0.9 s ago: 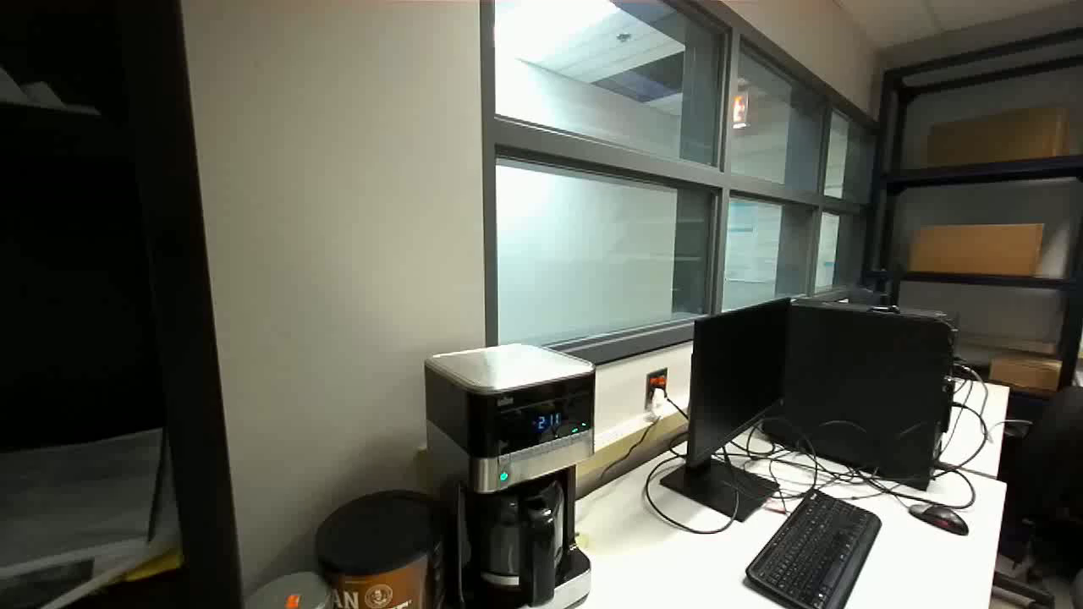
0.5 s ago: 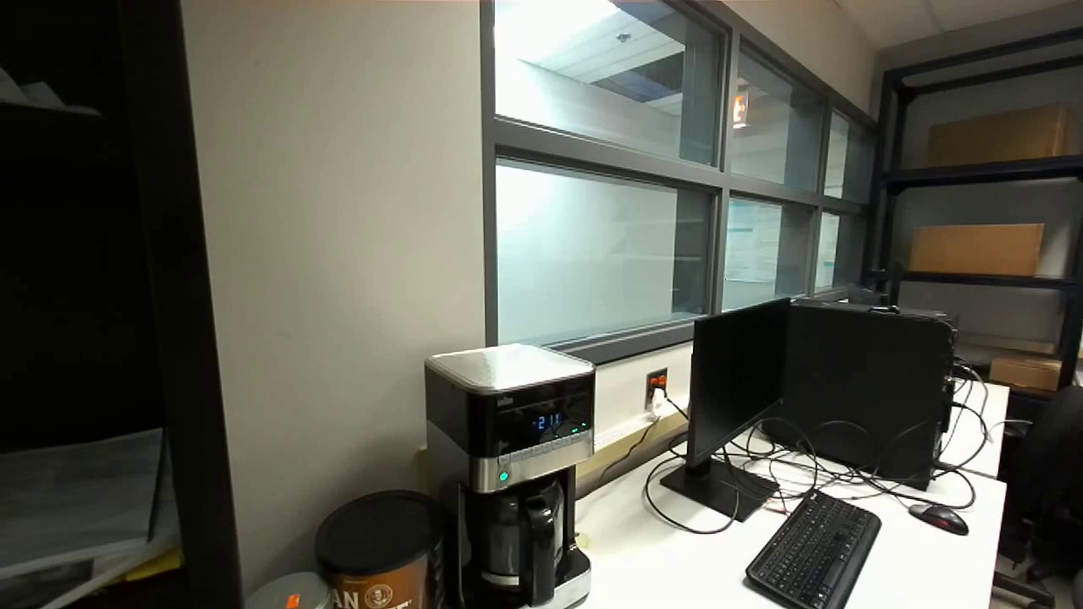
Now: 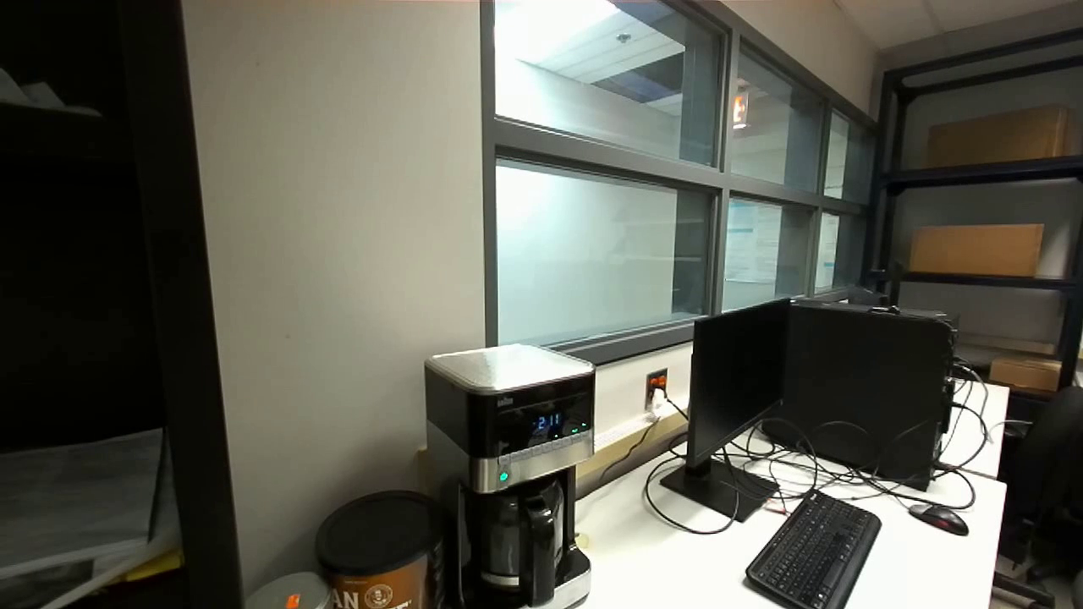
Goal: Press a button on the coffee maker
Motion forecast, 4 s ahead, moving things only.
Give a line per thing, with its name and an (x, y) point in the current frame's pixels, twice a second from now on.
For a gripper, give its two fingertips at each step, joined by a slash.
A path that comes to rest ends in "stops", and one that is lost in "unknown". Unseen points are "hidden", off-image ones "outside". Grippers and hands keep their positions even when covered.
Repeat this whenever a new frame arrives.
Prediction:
robot gripper: outside outside (812, 448)/(844, 436) (705, 463)/(718, 457) (640, 481)/(651, 476) (579, 500)/(588, 495) (548, 516)/(557, 511) (541, 519)/(550, 514) (536, 521)/(545, 516)

